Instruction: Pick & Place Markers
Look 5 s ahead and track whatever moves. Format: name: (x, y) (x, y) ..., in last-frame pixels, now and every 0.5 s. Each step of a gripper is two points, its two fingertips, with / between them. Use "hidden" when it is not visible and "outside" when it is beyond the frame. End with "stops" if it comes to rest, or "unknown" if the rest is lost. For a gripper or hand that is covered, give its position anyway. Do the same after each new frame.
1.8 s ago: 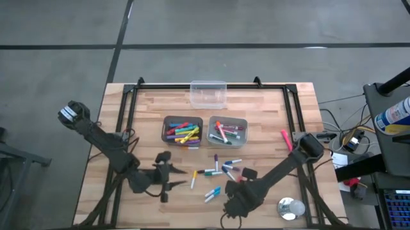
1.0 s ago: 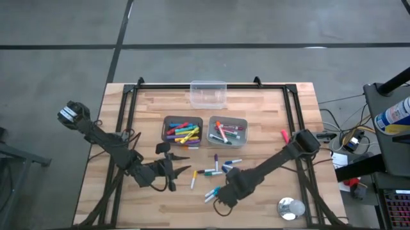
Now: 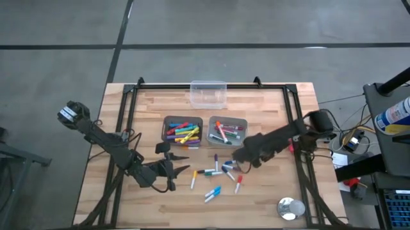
pink marker: (287, 141) (287, 141) (287, 141) (282, 144) (275, 148) (268, 153) (234, 142) (200, 130) (185, 128) (181, 130) (178, 133)
robot's left gripper: (188, 157)/(189, 164) (188, 157)/(189, 164) (188, 157)/(189, 164) (188, 157)/(189, 164) (188, 157)/(189, 164) (188, 155)/(189, 162) (189, 150)/(190, 157) (189, 149)/(190, 156) (183, 150)/(184, 157) stops
robot's right gripper: (273, 155)/(278, 152) (274, 138)/(279, 137) (282, 134)/(286, 133) (281, 135)/(285, 134) (274, 139)/(276, 138) (261, 148)/(263, 147) (228, 138)/(228, 137) (192, 114)/(193, 112) (175, 128)/(177, 124) (197, 150)/(198, 141) (200, 170)/(199, 163)

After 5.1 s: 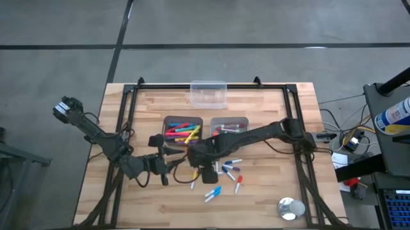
white marker with black cap: (206, 171) (206, 171) (206, 171) hidden hidden hidden hidden hidden (219, 96) stops
robot's left gripper: (183, 150)/(184, 157) (183, 150)/(184, 158) (183, 150)/(184, 158) (183, 150)/(184, 157) (183, 149)/(184, 156) (183, 149)/(184, 156) (183, 149)/(184, 156) (183, 147)/(184, 154) (169, 139)/(169, 139) (151, 143)/(151, 143) (146, 124)/(146, 124)
robot's right gripper: (201, 171)/(200, 164) (203, 172)/(203, 167) (205, 173)/(205, 168) (205, 170)/(205, 167) (204, 158)/(203, 157) (206, 118)/(206, 117) (206, 98)/(206, 97) (210, 99)/(212, 94) (222, 117)/(223, 112) (216, 134)/(217, 131) (213, 163)/(213, 160)

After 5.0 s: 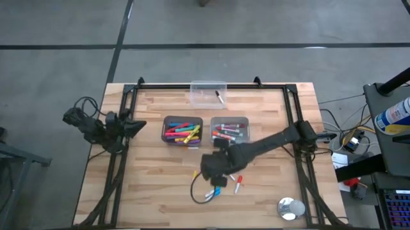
robot's left gripper: (146, 124)/(146, 124) (147, 125)/(147, 125) (147, 125)/(147, 125) (147, 125)/(147, 125) (154, 134)/(154, 134) (156, 139)/(156, 139) (156, 140)/(156, 140) (155, 150)/(155, 150) (155, 150)/(155, 150) (156, 138)/(156, 138) (155, 132)/(155, 132)
robot's right gripper: (213, 163)/(213, 160) (205, 175)/(207, 169) (209, 176)/(210, 171) (213, 176)/(214, 172) (212, 174)/(212, 173) (212, 174)/(212, 173) (211, 174)/(212, 172) (211, 172)/(211, 171) (203, 158)/(203, 157) (200, 126)/(200, 125) (209, 97)/(209, 96)

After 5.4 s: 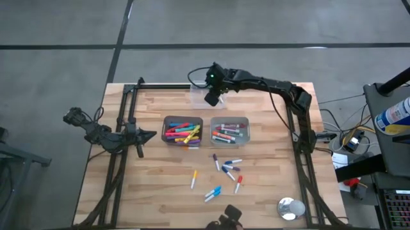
white marker with light blue cap: (213, 192) (213, 192) (213, 192) (213, 192) (213, 192) (213, 192) hidden hidden hidden hidden (142, 180)
robot's left gripper: (155, 133)/(155, 133) (155, 133)/(155, 133) (157, 145)/(157, 145) (155, 155)/(155, 155) (155, 155)/(155, 155) (155, 156)/(155, 156) (155, 156)/(155, 156) (155, 156)/(155, 156) (157, 148)/(157, 148) (157, 144)/(157, 144) (157, 144)/(157, 144)
robot's right gripper: (211, 91)/(213, 88) (208, 93)/(212, 88) (203, 120)/(204, 115) (201, 163)/(199, 157) (207, 185)/(206, 180) (213, 193)/(212, 189) (216, 190)/(214, 187) (210, 187)/(210, 186) (199, 170)/(199, 170) (195, 167)/(195, 166) (190, 184)/(187, 178)

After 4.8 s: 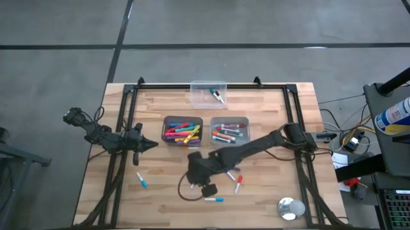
white marker with yellow cap: (193, 180) hidden hidden hidden hidden hidden (212, 100) stops
robot's left gripper: (157, 144)/(157, 144) (157, 144)/(157, 144) (157, 144)/(157, 144) (157, 144)/(157, 144) (157, 144)/(157, 144) (157, 144)/(157, 144) (157, 144)/(157, 144) (157, 144)/(157, 144) (157, 146)/(157, 146) (155, 156)/(155, 156) (155, 156)/(155, 156)
robot's right gripper: (193, 182)/(191, 177) (192, 182)/(189, 177) (195, 184)/(192, 180) (197, 183)/(197, 182) (193, 154)/(193, 153) (196, 116)/(196, 116) (202, 94)/(203, 93) (206, 99)/(208, 93) (203, 139)/(203, 132) (198, 179)/(198, 171) (208, 198)/(208, 190)

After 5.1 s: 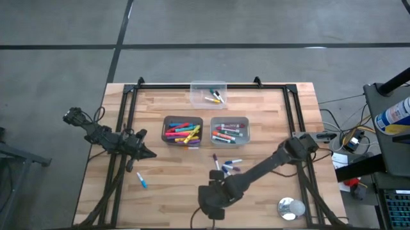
robot's right gripper: (209, 200)/(210, 192) (211, 205)/(211, 198) (214, 201)/(215, 197) (207, 194)/(207, 193) (196, 168)/(196, 167) (192, 128)/(192, 126) (203, 99)/(204, 98) (208, 95)/(209, 94) (207, 98)/(210, 93) (212, 115)/(215, 109) (206, 144)/(209, 138)

